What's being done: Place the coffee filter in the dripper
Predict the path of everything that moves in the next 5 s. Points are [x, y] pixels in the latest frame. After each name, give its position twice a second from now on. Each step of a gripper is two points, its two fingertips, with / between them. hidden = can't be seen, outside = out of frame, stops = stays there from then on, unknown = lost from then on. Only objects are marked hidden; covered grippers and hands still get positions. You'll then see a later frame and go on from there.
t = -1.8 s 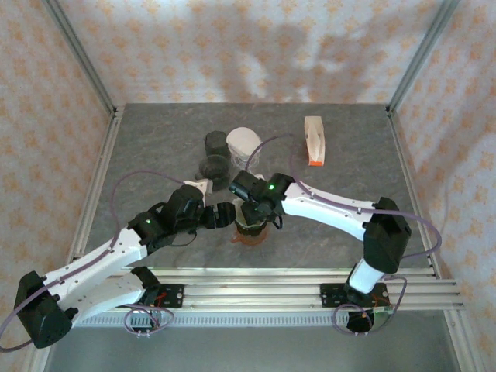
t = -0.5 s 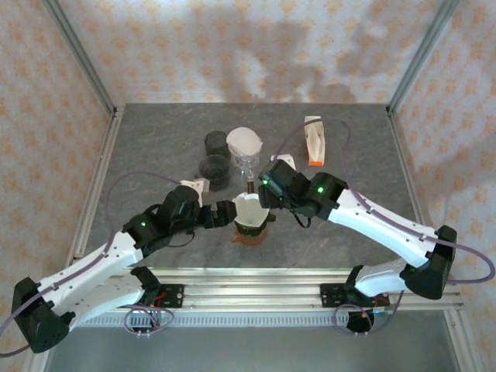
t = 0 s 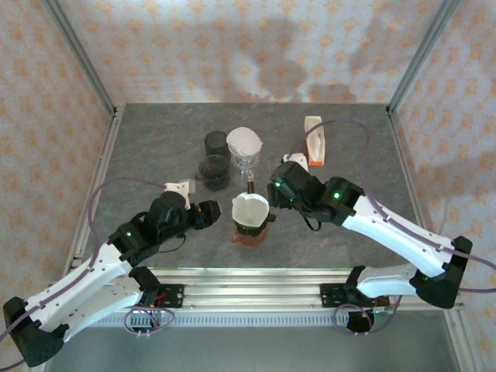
dark green dripper: [252, 216] [252, 216] [252, 216] [252, 216] [258, 211] [263, 207] [268, 202] [269, 202] [270, 200] [272, 198] [277, 194]
white paper filter: [250, 209] [250, 209] [250, 209] [250, 209] [257, 204] [262, 200] [268, 195] [269, 195] [270, 193] [271, 191] [276, 186]
amber glass server: [250, 231] [250, 231] [250, 231] [250, 231] [255, 226] [260, 222] [265, 218] [266, 218] [267, 217] [269, 215] [273, 211]
robot's left gripper: [205, 208]/[219, 206] [208, 233]/[222, 229] [211, 241]/[225, 239] [218, 247]/[229, 248] [231, 241]/[240, 241] [239, 236]/[247, 236] [242, 230]/[251, 230] [244, 231]/[252, 231] [248, 223]/[256, 223] [249, 221]/[257, 221] [255, 217]/[262, 216]
robot's right gripper: [275, 190]/[296, 187] [288, 190]/[309, 189] [294, 191]/[316, 191] [295, 193]/[317, 192] [295, 192]/[317, 192] [297, 192]/[319, 192] [297, 192]/[320, 192] [298, 193]/[320, 193] [304, 199]/[326, 199] [311, 211]/[327, 213] [305, 223]/[313, 225]

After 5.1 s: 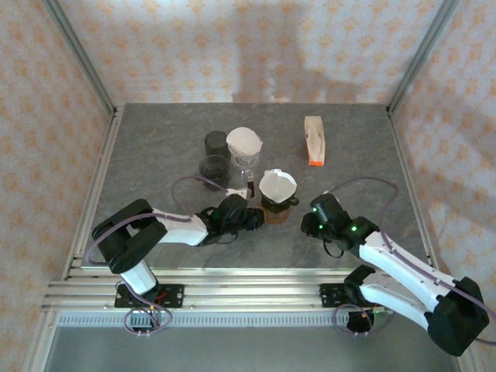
dark green dripper: [278, 193] [286, 187] stops
white paper filter: [277, 185] [286, 179] stops
grey glass server with wooden handle: [218, 146] [218, 146] [218, 146] [218, 146] [218, 146] [218, 146] [213, 146] [192, 142] [193, 156] [213, 186] [233, 217]
robot's left gripper: [256, 216]/[263, 215] [263, 208]/[270, 207] [245, 218]/[256, 217] [189, 190]/[201, 184] [189, 151]/[202, 142] [198, 146]/[207, 141] [197, 142]/[198, 142] [171, 142]/[171, 142] [168, 159]/[168, 159] [206, 209]/[206, 209] [225, 219]/[225, 219]
robot's right gripper: [306, 223]/[313, 225] [305, 219]/[311, 222] [309, 212]/[321, 217] [311, 203]/[323, 208] [309, 204]/[322, 208] [310, 203]/[323, 206] [310, 202]/[323, 206] [311, 201]/[324, 205] [312, 200]/[326, 205] stops

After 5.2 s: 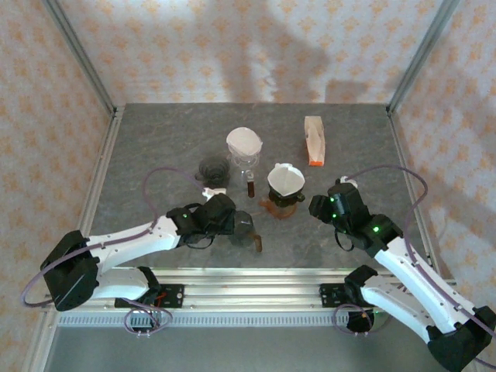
smoky grey dripper: [214, 173] [214, 173] [214, 173] [216, 170] [215, 170] [215, 172] [205, 177] [234, 215] [237, 217] stops
robot's left gripper: [226, 219]/[230, 219] [212, 205]/[225, 203] [201, 175]/[211, 169] [198, 172]/[209, 165] [204, 180]/[213, 173] [203, 177]/[203, 177] [195, 182]/[195, 182] [220, 213]/[220, 213] [226, 218]/[226, 218] [225, 216]/[225, 216] [207, 211]/[231, 207]

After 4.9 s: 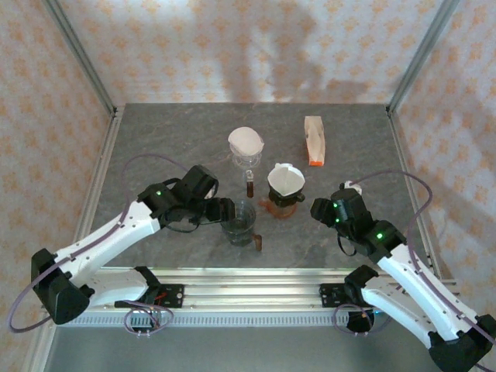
white paper filter: [313, 136] [313, 136] [313, 136] [313, 136] [313, 136] [314, 135] [314, 134] [283, 167] [248, 203] [237, 212] [238, 214]
robot's left gripper: [214, 216]/[231, 213] [186, 197]/[214, 193] [184, 208]/[212, 204] [185, 209]/[212, 204] [185, 208]/[212, 203] [186, 212]/[212, 206] [186, 211]/[212, 205] [184, 208]/[210, 203] [184, 200]/[210, 197] [199, 205]/[223, 203] [207, 205]/[227, 203]
robot's right gripper: [318, 205]/[335, 211] [330, 172]/[345, 179] [320, 142]/[330, 144] [317, 134]/[324, 134] [316, 136]/[322, 136] [319, 138]/[319, 138] [337, 124]/[337, 124] [288, 175]/[288, 175] [258, 208]/[258, 208] [249, 205]/[249, 205] [249, 207]/[249, 207]

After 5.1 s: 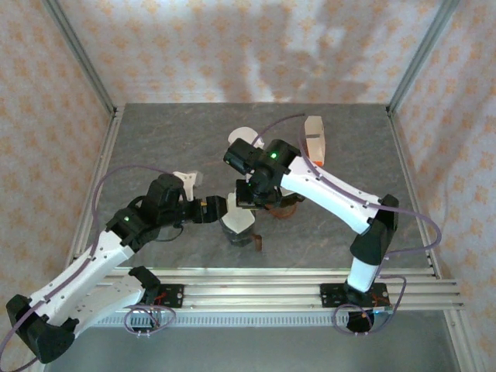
robot's left gripper: [208, 206]/[227, 205] [208, 211]/[223, 211] [208, 211]/[223, 211] [208, 212]/[223, 212] [206, 215]/[224, 214] [207, 218]/[220, 216] [207, 218]/[220, 217] [207, 218]/[220, 217] [206, 218]/[221, 217] [205, 215]/[224, 212] [207, 217]/[224, 214]
robot's right gripper: [249, 207]/[249, 207] [246, 201]/[257, 201] [248, 202]/[262, 200] [252, 203]/[252, 203] [252, 206]/[252, 206] [252, 205]/[253, 204] [239, 207]/[258, 198] [240, 218]/[258, 209] [242, 220]/[259, 211] stops

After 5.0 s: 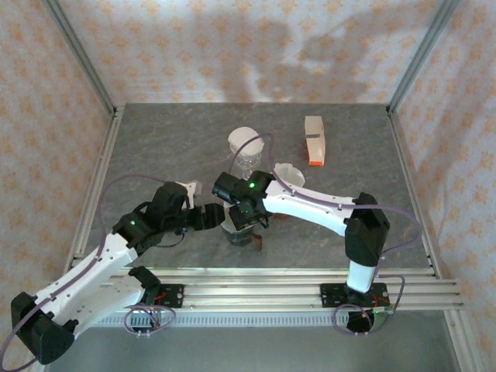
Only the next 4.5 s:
robot's left gripper: [207, 217]/[224, 214] [207, 218]/[221, 216] [207, 218]/[222, 216] [207, 218]/[222, 216] [207, 218]/[222, 216] [206, 218]/[222, 216] [204, 218]/[224, 215] [200, 210]/[223, 207] [164, 183]/[190, 173] [143, 170]/[171, 163]
robot's right gripper: [242, 221]/[259, 213] [241, 221]/[258, 212] [242, 211]/[261, 204] [250, 210]/[268, 204] [247, 206]/[266, 198] [244, 203]/[264, 195] [250, 191]/[271, 184] [259, 182]/[283, 176] [323, 164]/[357, 172] [335, 169]/[367, 181]

